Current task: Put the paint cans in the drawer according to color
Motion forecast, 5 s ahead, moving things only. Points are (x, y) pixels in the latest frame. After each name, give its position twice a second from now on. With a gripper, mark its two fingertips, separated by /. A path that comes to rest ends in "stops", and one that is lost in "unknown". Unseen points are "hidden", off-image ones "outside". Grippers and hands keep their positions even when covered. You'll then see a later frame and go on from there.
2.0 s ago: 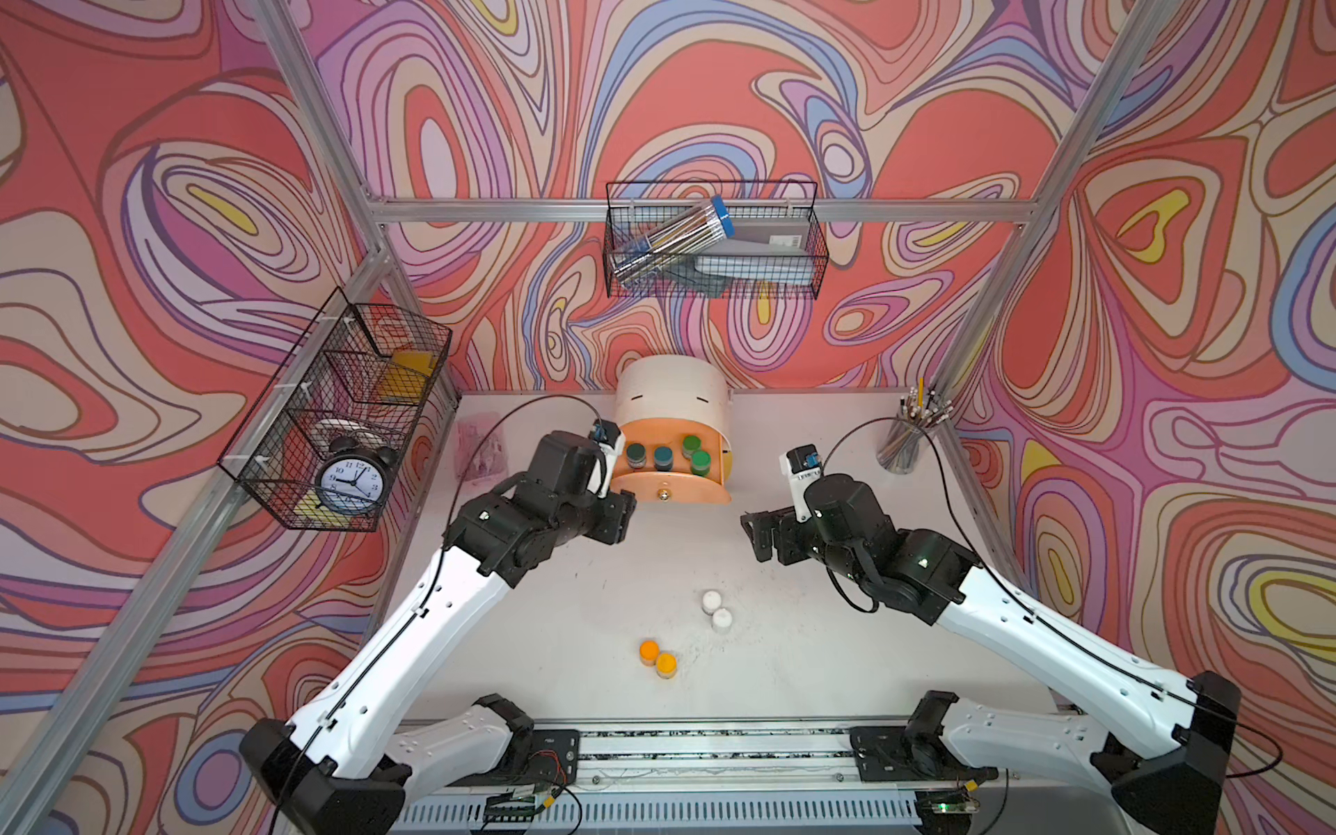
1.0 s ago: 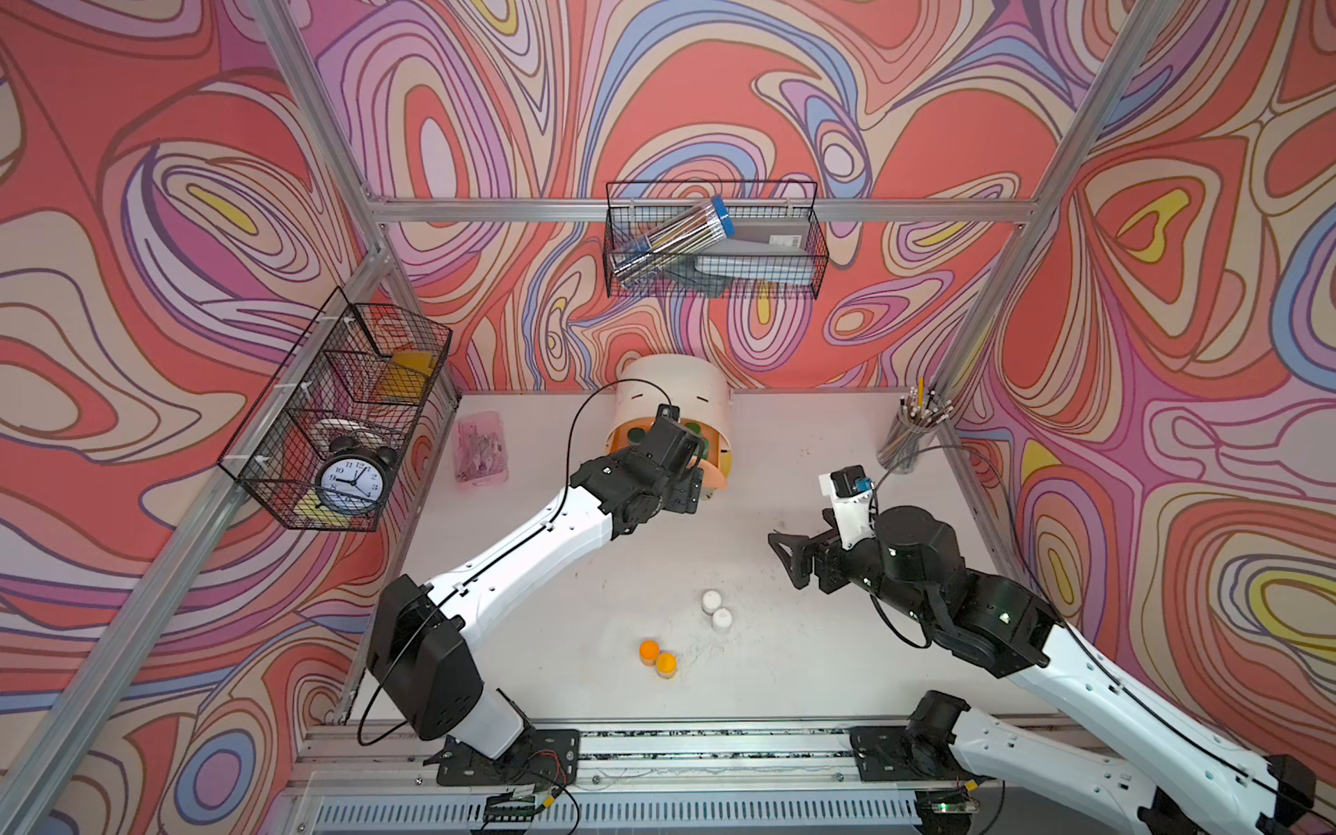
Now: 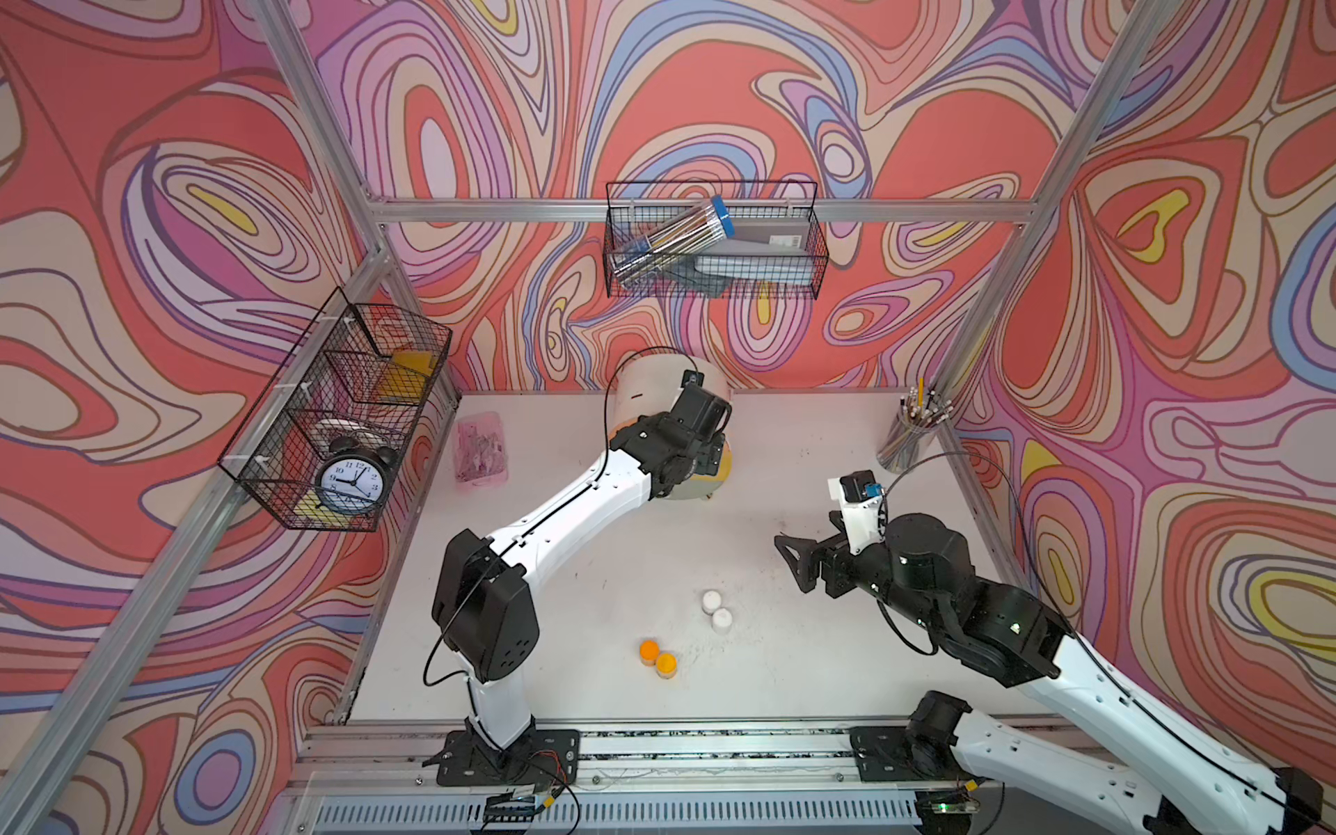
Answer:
robot's left gripper: (654, 432)/(706, 444) (646, 450)/(697, 462) (632, 470)/(676, 477) (645, 455)/(679, 459) (647, 462)/(677, 466) (645, 452)/(672, 455) stops
robot's right gripper: (779, 539)/(829, 516) (777, 538)/(828, 516) (749, 535)/(798, 512) (753, 532)/(803, 508) (756, 531)/(806, 507) stops

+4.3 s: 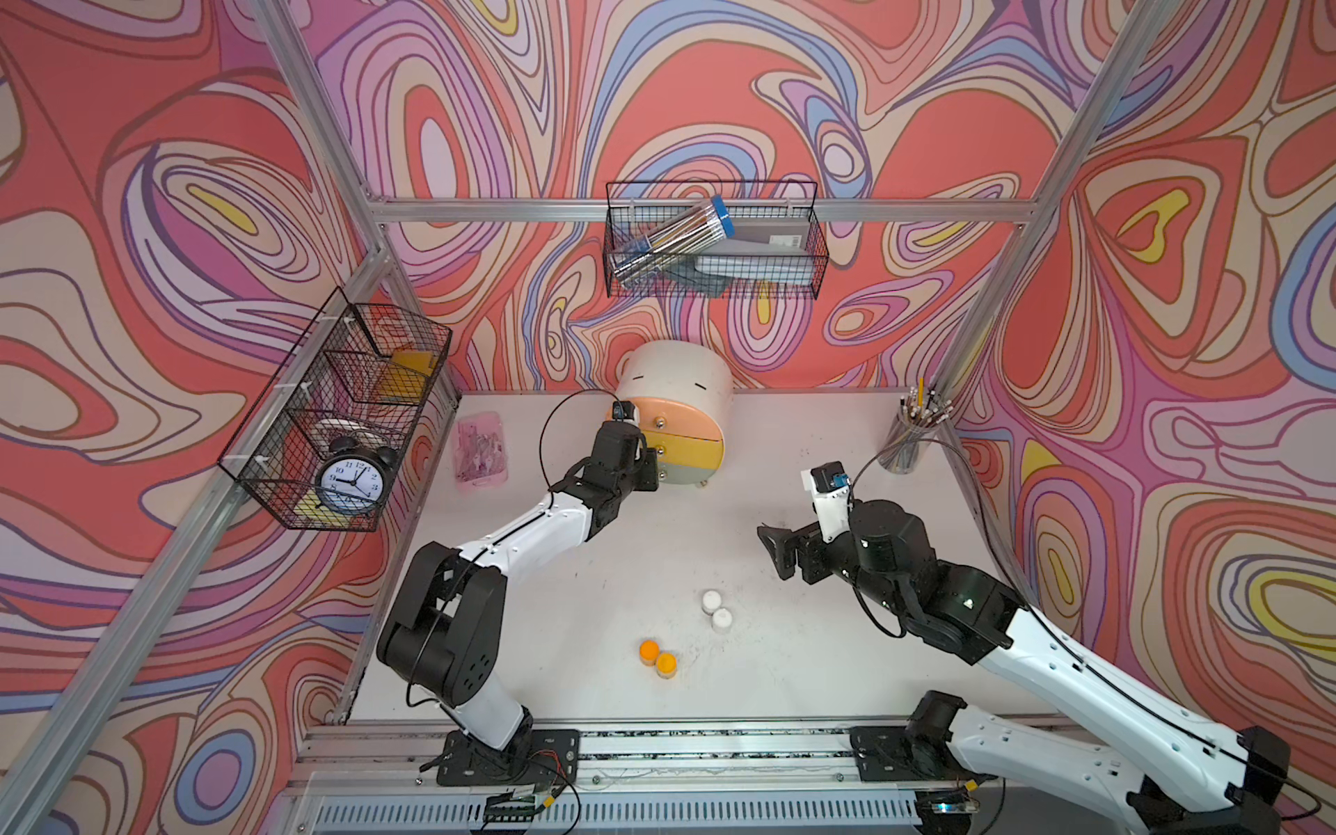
yellow drawer: (666, 447) (665, 447) (664, 447) (664, 447) (663, 448) (656, 455) (651, 464) (658, 476) (664, 483) stops
robot's left gripper: (633, 456)/(657, 457) (644, 456)/(663, 455) (652, 447)/(668, 444) (654, 450)/(667, 447) (655, 450)/(665, 447) (643, 470)/(654, 467) (633, 489)/(644, 486) (644, 506)/(655, 503) (653, 515)/(671, 513) (637, 508)/(680, 508) (564, 502)/(625, 521)
robot's right gripper: (762, 530)/(813, 507) (763, 529)/(815, 506) (764, 528)/(816, 506) (765, 528)/(816, 505) (765, 528)/(816, 506) (765, 528)/(817, 506) (766, 528)/(818, 505) (769, 526)/(821, 504) (768, 528)/(820, 506) (758, 554)/(809, 536) (724, 640)/(758, 620)

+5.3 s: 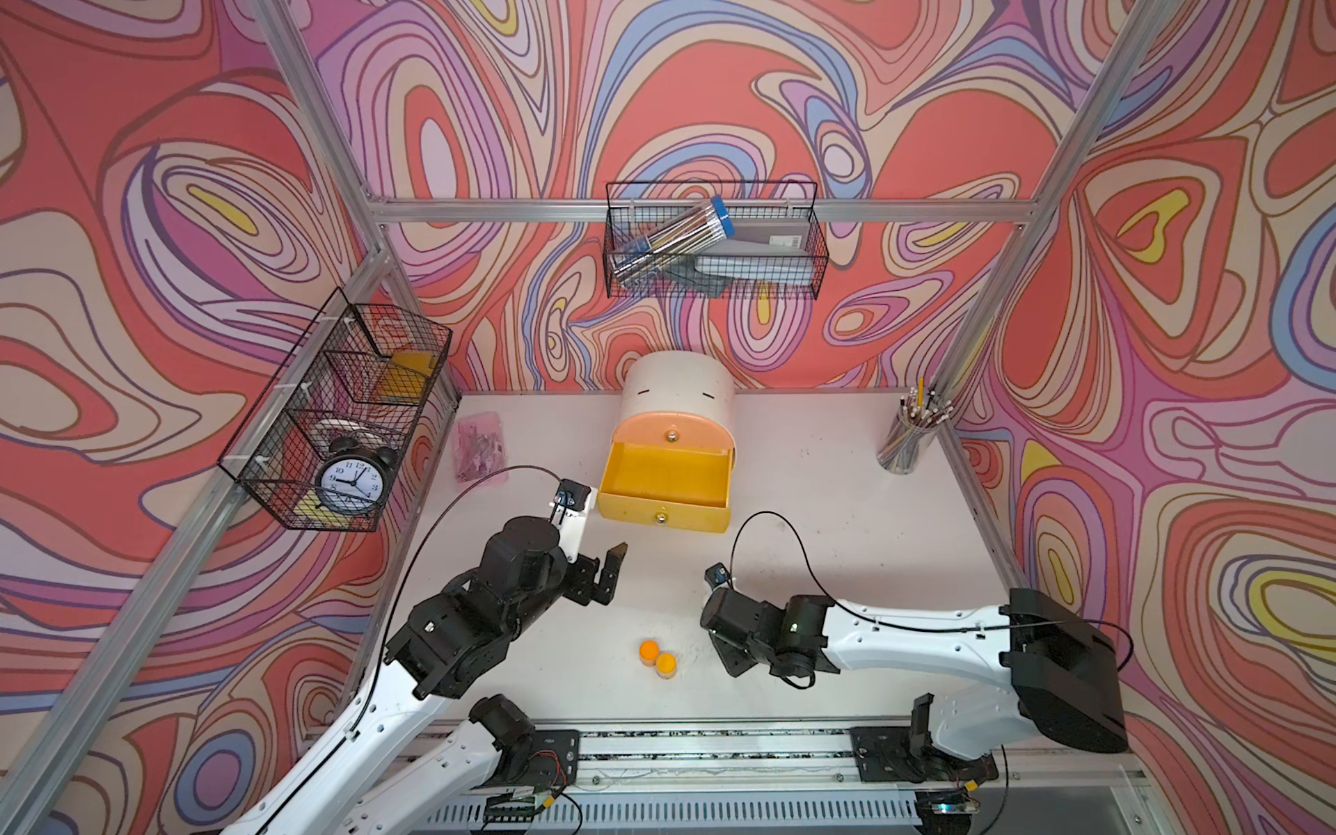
robot's left gripper: (567, 523)/(625, 548) (568, 528)/(625, 554) (568, 528)/(625, 554) (567, 528)/(624, 554) (564, 528)/(621, 555) (565, 530)/(622, 557) (567, 531)/(624, 559) (624, 541)/(676, 568) (683, 585)/(722, 609) (708, 594)/(729, 607) (716, 596)/(733, 608)
robot's right gripper: (716, 643)/(741, 628) (712, 633)/(737, 616) (706, 624)/(727, 610) (710, 602)/(726, 592) (684, 466)/(703, 458) (688, 473)/(704, 466) (680, 477)/(704, 467) (736, 463)/(793, 444) (832, 527)/(894, 514) stops

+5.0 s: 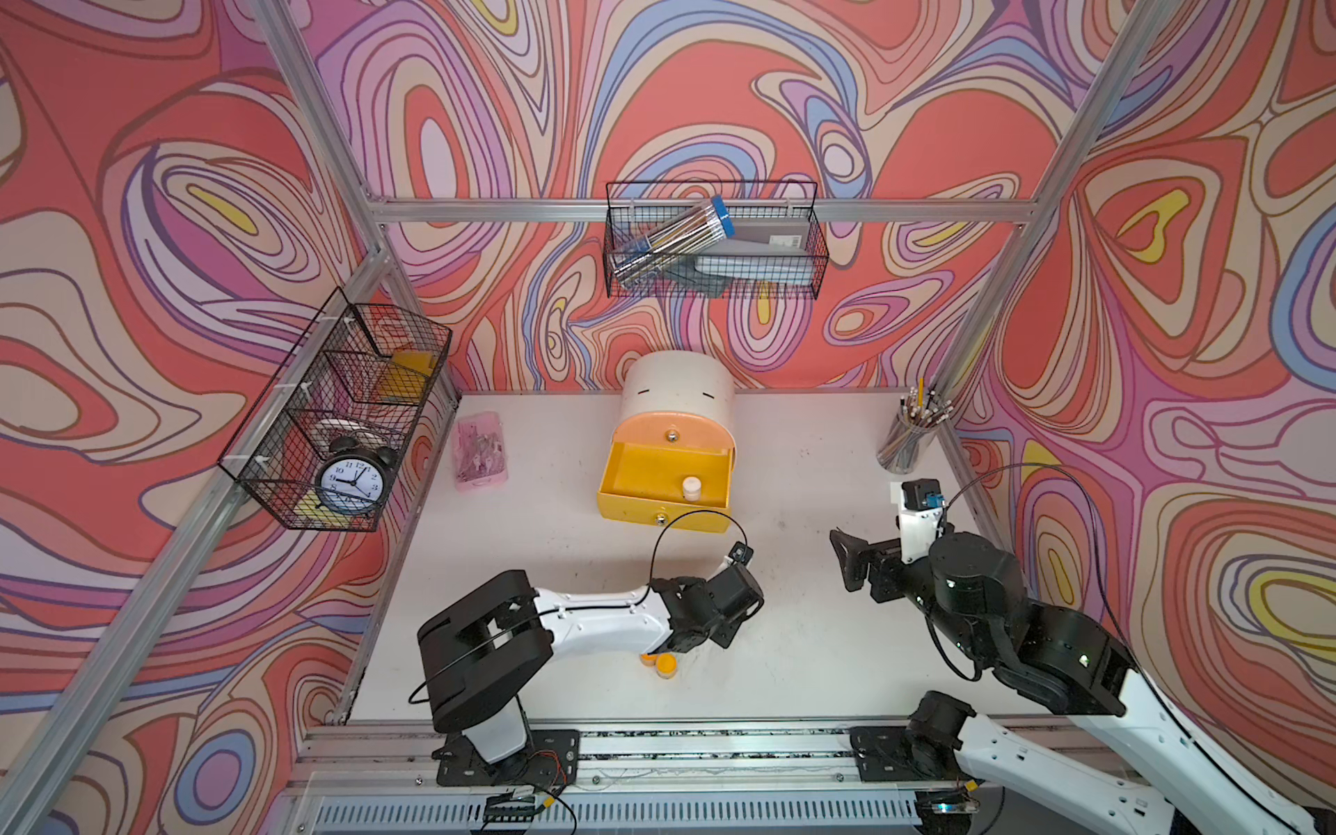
yellow drawer: (666, 484) (666, 484) (666, 484) (666, 484) (666, 484) (666, 484) (667, 482) (670, 475) (675, 466) (678, 458) (678, 454)
robot's left gripper: (714, 598)/(731, 609) (696, 479)/(718, 489) (653, 465)/(672, 471) (646, 464)/(672, 471) (615, 468)/(656, 476) (621, 528)/(675, 538) (629, 523)/(682, 529) (646, 498)/(699, 501) (663, 473)/(714, 479) (666, 461)/(716, 467) (671, 461)/(721, 461)
robot's right gripper: (835, 534)/(896, 520) (836, 534)/(898, 521) (839, 534)/(900, 521) (839, 535)/(900, 521) (839, 535)/(901, 522) (818, 550)/(872, 529) (789, 571)/(833, 541) (801, 569)/(845, 538) stops

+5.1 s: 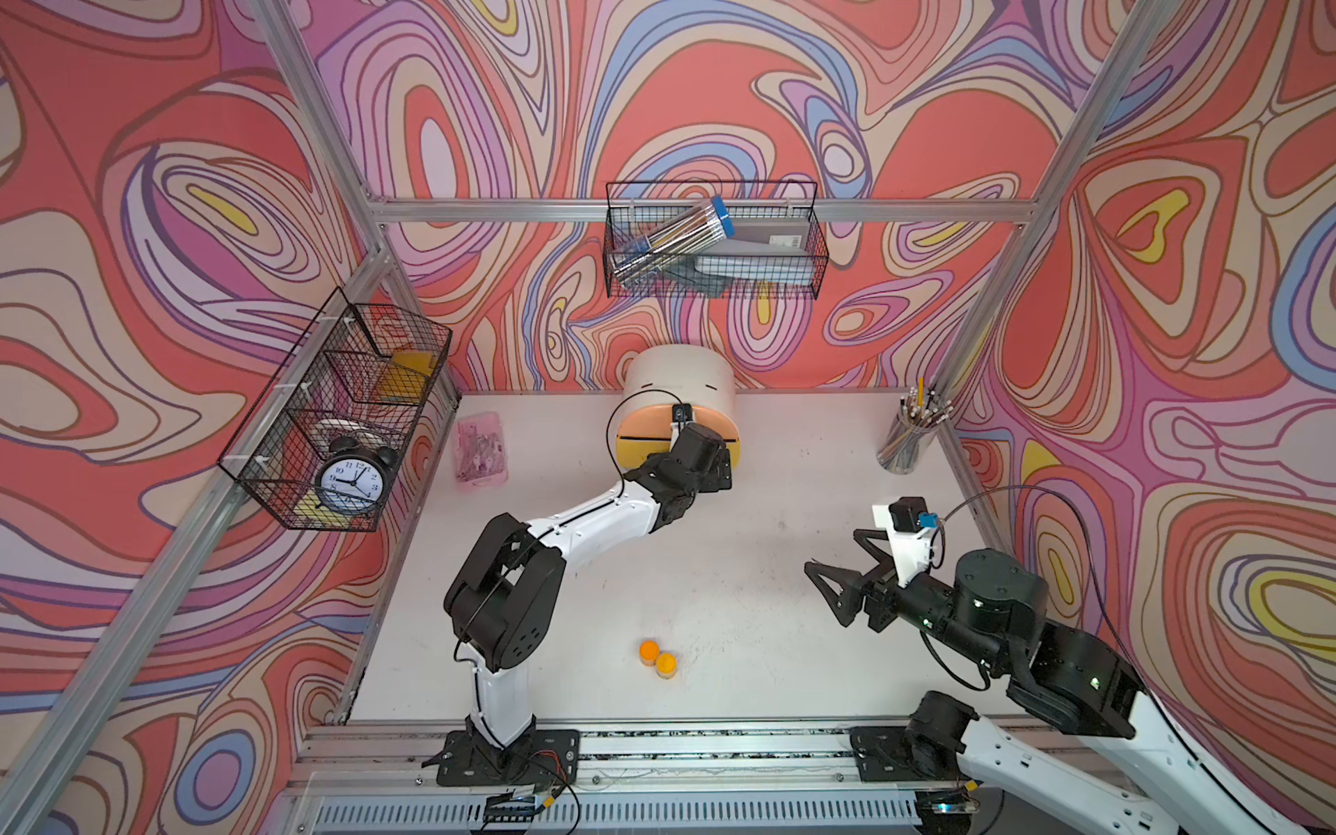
robot's left gripper: (673, 462)/(723, 459) (674, 464)/(724, 458) (671, 453)/(720, 451) (662, 467)/(709, 466) (664, 480)/(701, 482) (666, 473)/(697, 474) (673, 473)/(695, 473) (681, 471)/(688, 471) (671, 492)/(678, 493) (611, 482)/(661, 485) (578, 525)/(628, 523)
robot's right gripper: (809, 565)/(854, 535) (809, 565)/(854, 535) (809, 565)/(854, 535) (809, 565)/(855, 535) (810, 564)/(856, 534) (811, 564)/(857, 534) (814, 565)/(859, 534) (814, 565)/(859, 535) (814, 563)/(860, 534) (735, 557)/(779, 541) (695, 518)/(705, 529)

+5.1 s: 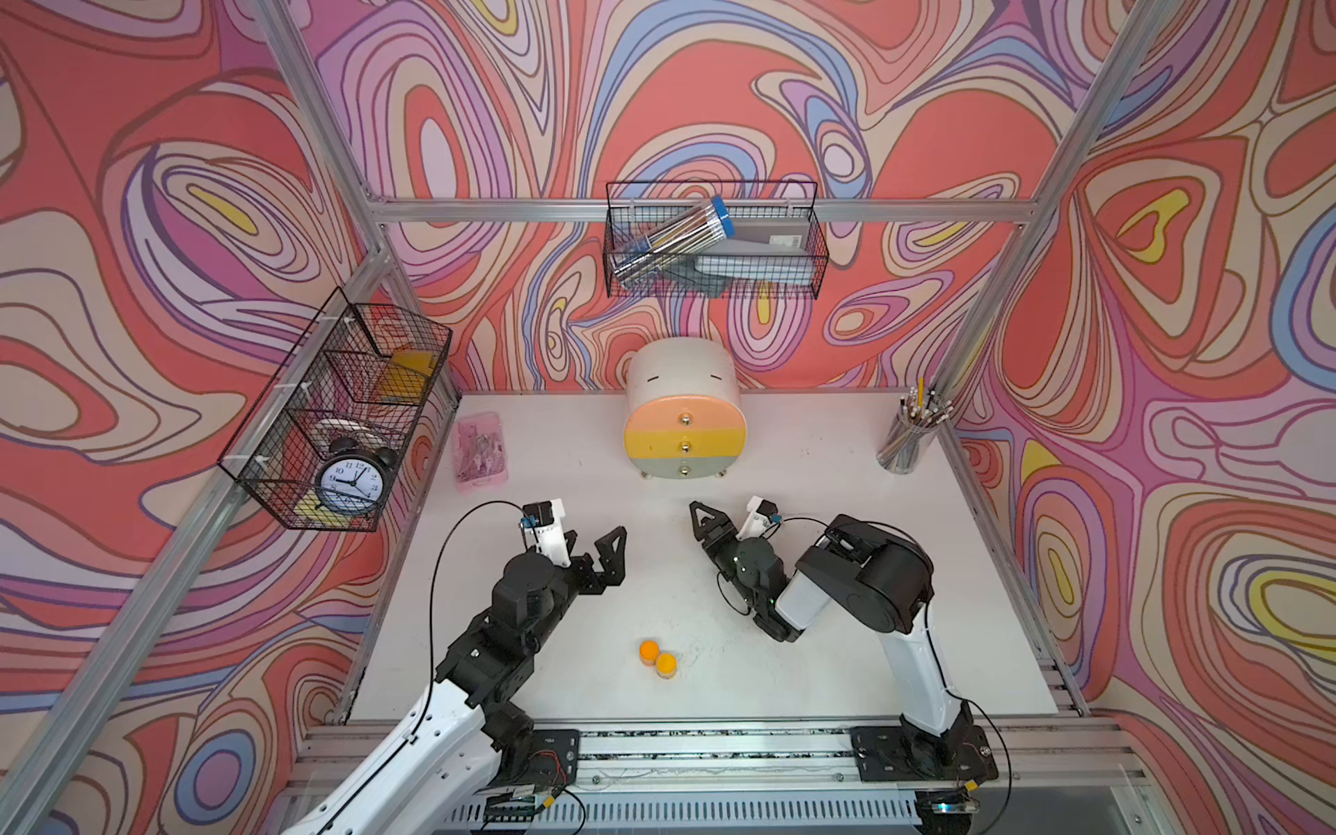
robot's right gripper: (693, 505)/(702, 520) (688, 477)/(689, 496) (680, 464)/(680, 482) (683, 465)/(682, 476) (691, 469)/(690, 475) (698, 504)/(698, 508) (709, 482)/(706, 497) (701, 477)/(699, 491) (702, 477)/(701, 488) (702, 476)/(701, 483) (699, 506)/(698, 512)

